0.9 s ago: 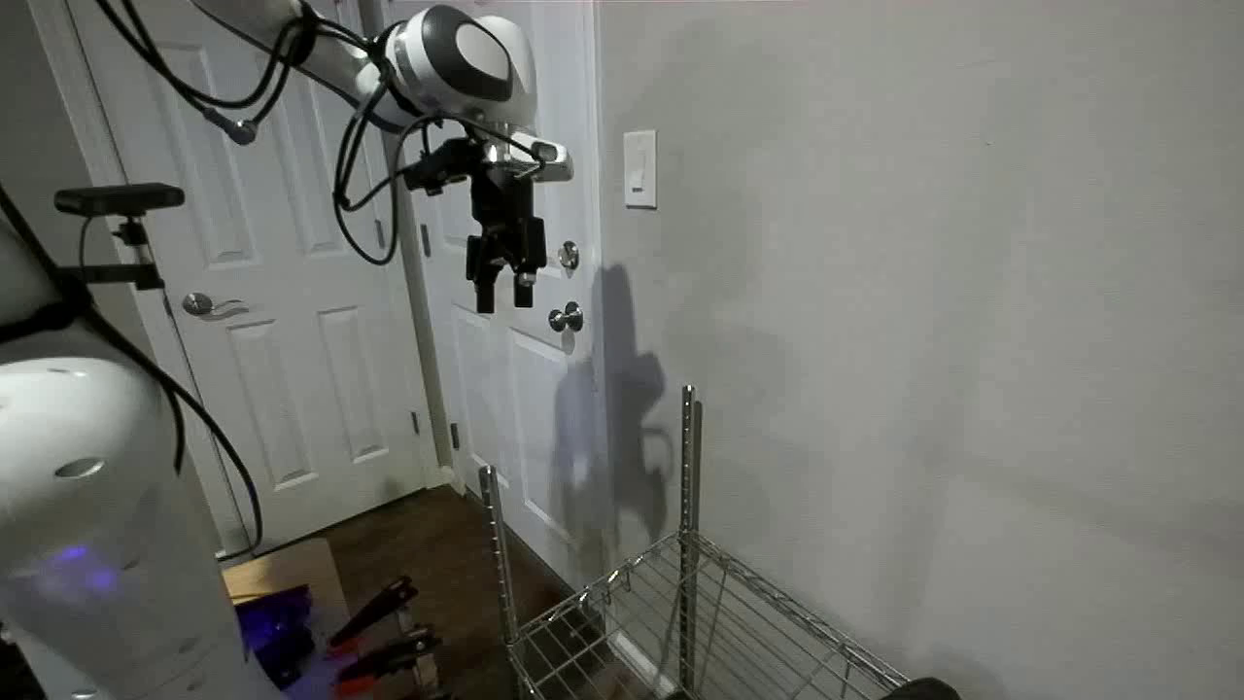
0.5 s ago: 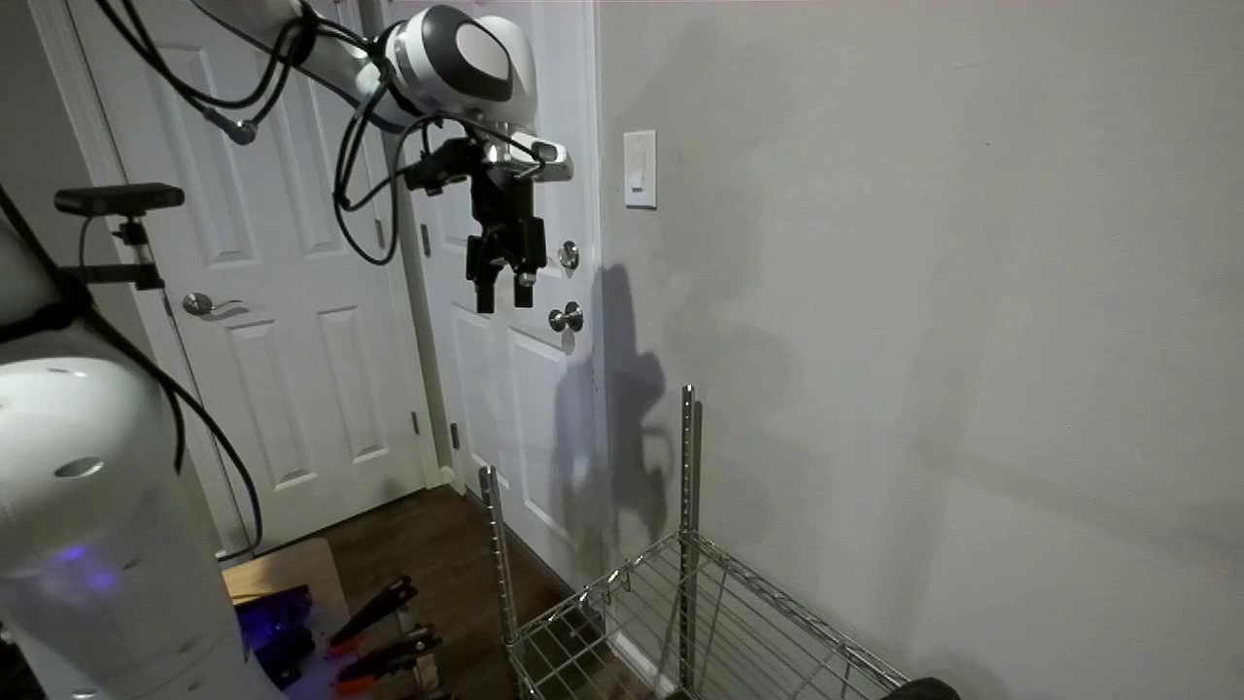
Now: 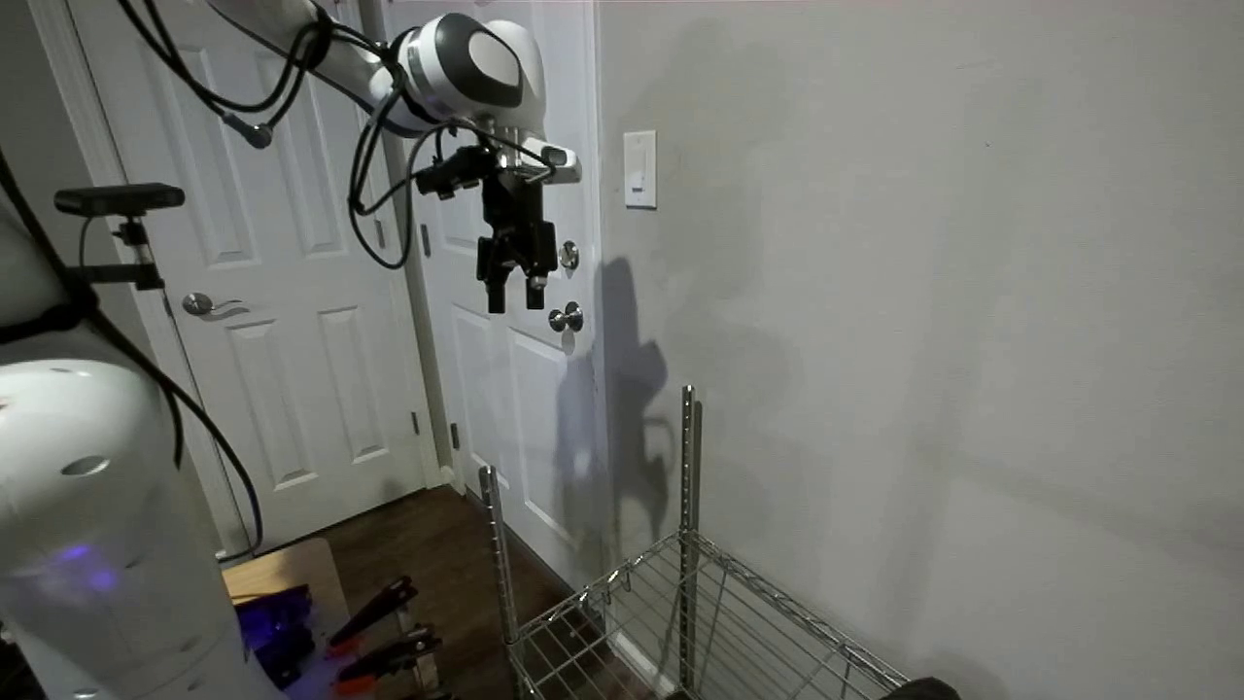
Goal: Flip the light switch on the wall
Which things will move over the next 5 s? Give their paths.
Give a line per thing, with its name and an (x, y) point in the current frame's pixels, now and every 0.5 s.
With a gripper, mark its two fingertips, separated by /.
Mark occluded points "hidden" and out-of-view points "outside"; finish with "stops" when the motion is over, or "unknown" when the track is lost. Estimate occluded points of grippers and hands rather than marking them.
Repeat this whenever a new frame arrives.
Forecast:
black robot gripper: (496, 311)/(535, 307) (547, 284)/(582, 285) (565, 264)/(599, 269) (581, 245)/(615, 253) (593, 229)/(626, 240) (596, 214)/(627, 225) (606, 197)/(625, 202) (610, 185)/(620, 186) (623, 182)/(627, 180) (633, 188)/(637, 186) (634, 189)/(638, 187)

